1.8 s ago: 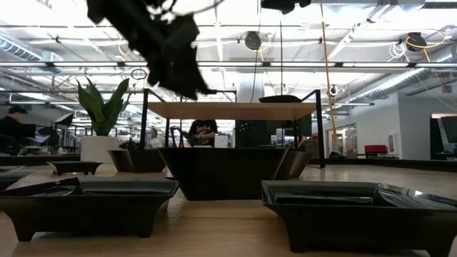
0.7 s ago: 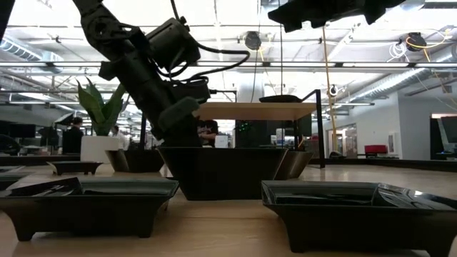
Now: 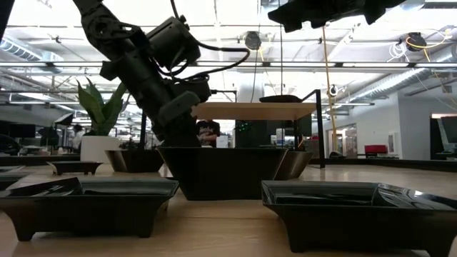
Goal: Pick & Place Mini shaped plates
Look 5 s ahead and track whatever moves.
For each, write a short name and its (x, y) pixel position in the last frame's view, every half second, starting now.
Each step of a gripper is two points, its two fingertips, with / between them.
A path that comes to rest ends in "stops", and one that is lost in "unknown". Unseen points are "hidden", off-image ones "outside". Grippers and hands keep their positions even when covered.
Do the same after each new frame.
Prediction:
black leaf-shaped mini plate: hidden (208, 118) (217, 95) (226, 73) (236, 51) (243, 44) (251, 49) (258, 49) (272, 77) (279, 93) (281, 98)
robot's left gripper: (205, 163)/(205, 162) (203, 107)/(203, 107) (203, 56)/(203, 56) (228, 43)/(228, 43) (234, 36)/(234, 36) (240, 30)/(240, 30) outside outside (206, 22)/(213, 24) (207, 25)/(214, 26) (206, 26)/(213, 27)
robot's right gripper: (277, 10)/(269, 15) (275, 14)/(268, 19) (261, 31)/(258, 33) (254, 42)/(253, 42) (253, 35)/(251, 35) (251, 39)/(250, 39) (252, 41)/(252, 41) (261, 44)/(261, 44) (280, 83)/(280, 83) (281, 89)/(281, 89) (281, 91)/(283, 93)

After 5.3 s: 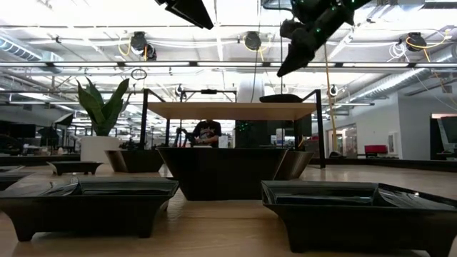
black hexagonal mini bowl: (136, 161) (136, 161) (136, 161) (136, 161) (136, 161) (136, 161) (136, 161) (148, 145) (162, 126) (176, 107) (191, 55)
robot's left gripper: (206, 26)/(213, 27) (206, 27)/(214, 27) (206, 27)/(214, 27) (196, 42)/(201, 41) (145, 100)/(149, 105) (117, 135)/(124, 135) (126, 152)/(135, 150) (125, 158)/(134, 156) (129, 157)/(130, 157) (164, 113)/(164, 113) (189, 41)/(189, 41)
robot's right gripper: (277, 76)/(277, 77) (282, 102)/(282, 102) (278, 99)/(278, 99) (267, 77)/(267, 77) outside (324, 16)/(319, 20) (341, 37)/(336, 41) (353, 19)/(347, 23) (353, 22)/(346, 25) stops

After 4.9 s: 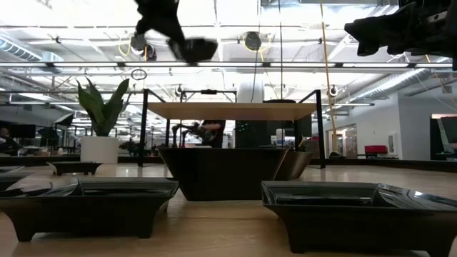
black hexagonal mini bowl: (193, 50) (184, 76) (180, 98) stops
robot's left gripper: (188, 44)/(188, 44) (174, 75)/(175, 75) (172, 94)/(172, 94) (169, 96)/(171, 95) (176, 38)/(177, 35) (168, 12)/(167, 10) (145, 27)/(144, 24) (141, 47)/(141, 42) (154, 51)/(151, 43) (158, 57)/(157, 49) (160, 61)/(159, 54)
robot's right gripper: (352, 23)/(345, 27) (352, 23)/(345, 27) (352, 23)/(345, 27) (352, 23)/(345, 27) (352, 25)/(345, 28) (352, 28)/(345, 32) outside/(354, 6) (386, 3)/(364, 20) outside outside outside

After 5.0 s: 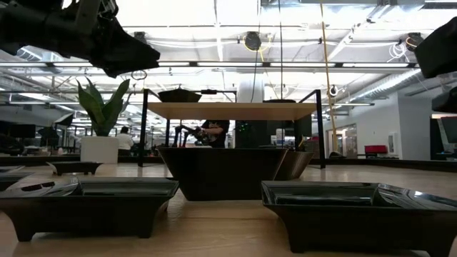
black hexagonal mini bowl: hidden hidden (309, 16) (276, 15) (270, 10) (271, 6) (269, 4) (267, 6) (254, 8) (218, 7) (184, 34)
robot's left gripper: (160, 61)/(159, 54) (160, 62)/(160, 53) (174, 40)/(175, 29) (225, 24)/(232, 15) (247, 18)/(257, 9) (242, 11)/(252, 4) (251, 12)/(260, 3) (242, 12)/(253, 5) (239, 7)/(239, 7) outside (175, 39)/(175, 39)
robot's right gripper: outside outside (326, 15)/(326, 15) (284, 24)/(284, 24) (277, 17)/(277, 17) (279, 12)/(279, 12) (278, 11)/(278, 11) (277, 15)/(277, 15) (275, 16)/(276, 16) outside outside/(283, 1)

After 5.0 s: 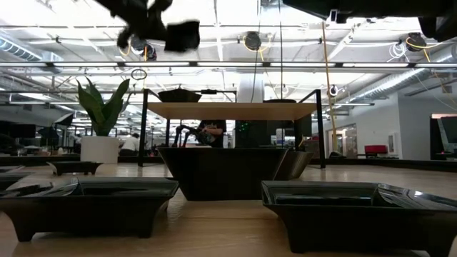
black hexagonal mini bowl: (182, 36) (181, 79) (185, 91) (189, 95) stops
black hexagonal mini bowl: (281, 165) (281, 165) (281, 165) (281, 165) (281, 165) (281, 165) (281, 165) (281, 165) (282, 165) (282, 137) (282, 67)
robot's left gripper: (175, 45)/(175, 45) (173, 87)/(174, 86) (176, 89)/(178, 87) (172, 73)/(178, 67) (170, 30)/(172, 21) (155, 31)/(149, 25) (150, 14)/(141, 7) (150, 15)/(141, 6) (150, 15)/(141, 6) (150, 15)/(141, 6) (154, 10)/outside
robot's right gripper: outside/(283, 1) (281, 1)/(282, 3) (281, 2)/(282, 3) (280, 5)/(282, 7) (282, 46)/(282, 49) (276, 105)/(277, 108) (285, 138)/(289, 141) (289, 160)/(292, 160) (290, 160)/(291, 160) (286, 139)/(286, 139) (287, 48)/(287, 48)

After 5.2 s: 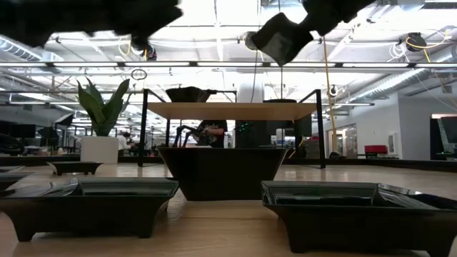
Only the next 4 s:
black hexagonal mini bowl: (281, 39) (264, 7) (262, 2) (261, 3) (258, 2) (239, 2) (212, 18) (199, 51) (192, 81)
robot's left gripper: (186, 8)/outside (234, 28)/(245, 15) (242, 15)/outside (238, 15)/(247, 7) (238, 2)/(239, 1) outside (194, 21)/(194, 21) (175, 65)/(175, 65) (183, 83)/(183, 82)
robot's right gripper: (297, 31)/(297, 31) (281, 2)/(281, 2) outside outside outside outside (276, 2)/(282, 2) outside outside

